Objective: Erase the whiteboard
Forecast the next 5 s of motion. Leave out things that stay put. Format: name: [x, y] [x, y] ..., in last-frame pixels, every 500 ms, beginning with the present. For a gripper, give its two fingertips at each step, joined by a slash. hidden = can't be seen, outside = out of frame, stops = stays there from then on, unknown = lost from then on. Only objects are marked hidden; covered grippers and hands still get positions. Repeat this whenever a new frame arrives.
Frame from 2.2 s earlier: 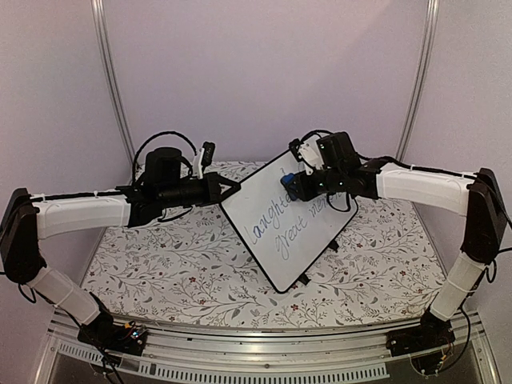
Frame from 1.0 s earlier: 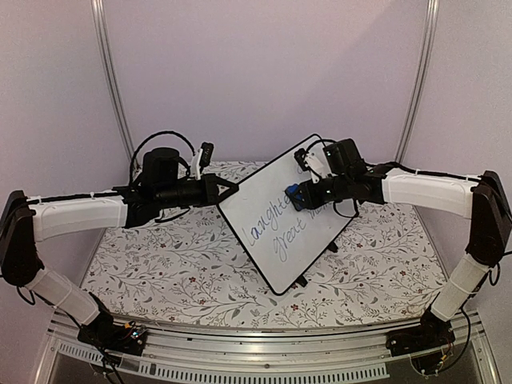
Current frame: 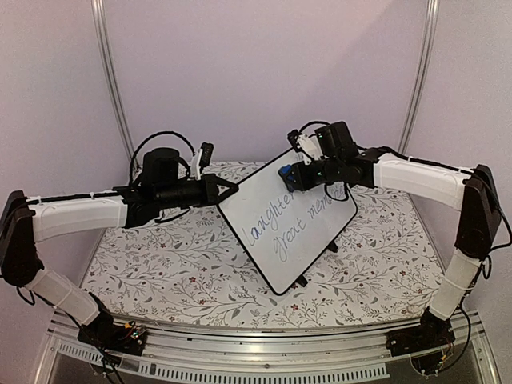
blue eraser: [288, 178] [304, 175] [306, 178] [305, 176] [307, 175] [305, 168] [304, 165] stops
robot's right gripper: [286, 178]/[293, 175] [302, 178]/[308, 176] [302, 178]/[308, 176] [299, 170]/[305, 169] [306, 180]/[312, 178] [301, 164]/[307, 162] [307, 183]/[313, 182] [302, 161]/[307, 160] [308, 174]/[314, 173] [304, 164]/[309, 163] [301, 162]/[307, 161]

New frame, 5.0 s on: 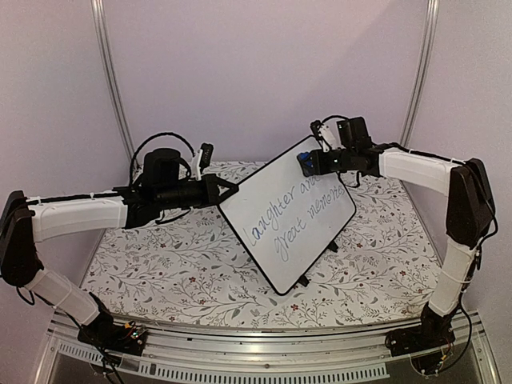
blue eraser: [306, 164] [308, 163] [310, 162] [318, 172] [315, 163] [317, 167] [316, 156] [316, 153] [326, 154] stops
robot's right gripper: [303, 164]/[308, 163] [309, 168]/[315, 167] [307, 162]/[312, 162] [316, 173]/[321, 172] [310, 158]/[315, 158] [315, 169]/[320, 169] [311, 150]/[317, 150] [312, 153]/[318, 154] [323, 153]/[329, 153] stops

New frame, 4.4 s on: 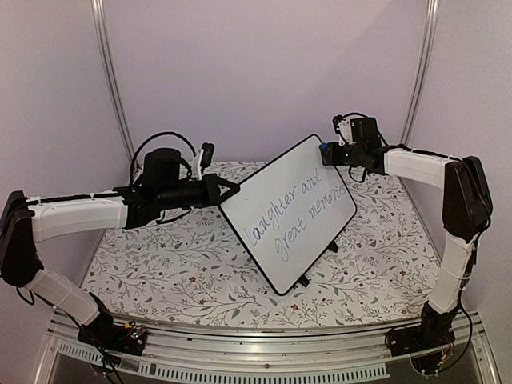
blue eraser: [326, 154] [326, 154] [323, 155] [311, 155] [287, 167] [261, 189] [249, 207] [242, 221] [252, 235] [263, 251] [259, 246]
robot's right gripper: [322, 153]/[328, 153] [322, 153]/[328, 153] [320, 153]/[326, 153] [306, 153]/[312, 153] [280, 169]/[286, 167] [251, 196]/[257, 192] [244, 207]/[251, 203] [235, 221]/[241, 217] [248, 237]/[255, 233] [263, 256]/[269, 252] [264, 260]/[271, 255]

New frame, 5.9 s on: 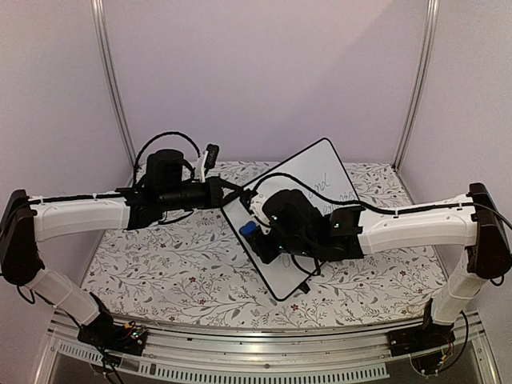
blue eraser: [252, 238] [271, 260] [258, 255] [258, 255] [265, 247] [265, 226] [277, 239] [272, 229] [275, 230] [280, 234] [282, 221]
robot's right gripper: [249, 238]/[256, 233] [268, 260]/[275, 255] [255, 253]/[262, 247] [256, 252]/[263, 246] [262, 251]/[269, 245] [260, 222]/[267, 218] [274, 240]/[281, 235] [269, 230]/[276, 226] [273, 232]/[280, 228] [278, 235]/[285, 230] [279, 221]/[285, 217]

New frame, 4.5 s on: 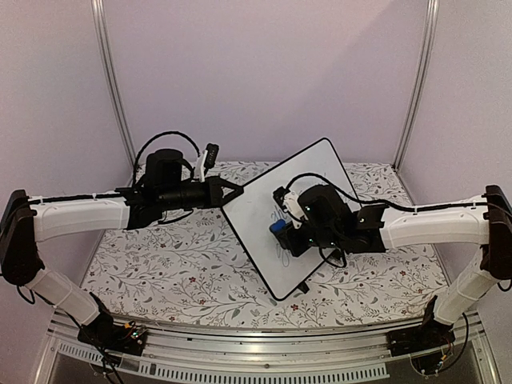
blue eraser: [281, 234] [282, 220] [288, 242] [284, 229] [282, 211] [284, 211] [285, 210] [295, 223] [295, 214] [303, 228] [296, 209]
robot's right gripper: [278, 233]/[285, 229] [279, 222]/[285, 218] [285, 245]/[291, 241] [284, 239]/[290, 235] [279, 210]/[286, 206] [290, 230]/[297, 227] [280, 206]/[287, 202] [294, 228]/[301, 225] [290, 208]/[297, 205] [301, 230]/[308, 227] [293, 207]/[299, 205]

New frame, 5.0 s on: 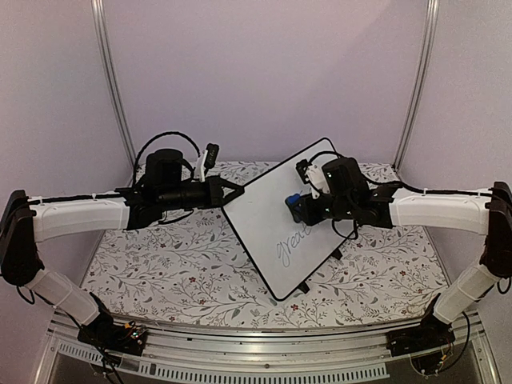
blue eraser: [295, 208] [306, 221] [302, 206] [308, 216] [302, 196] [313, 211] [308, 198] [311, 197] [315, 197] stops
robot's right gripper: [293, 207]/[299, 204] [303, 221]/[309, 218] [299, 204]/[305, 202] [306, 218]/[312, 216] [299, 194]/[306, 192] [311, 210]/[317, 208] [305, 197]/[312, 195] [309, 203]/[315, 202] [316, 210]/[322, 208] [315, 199]/[321, 199] [320, 216]/[326, 216]

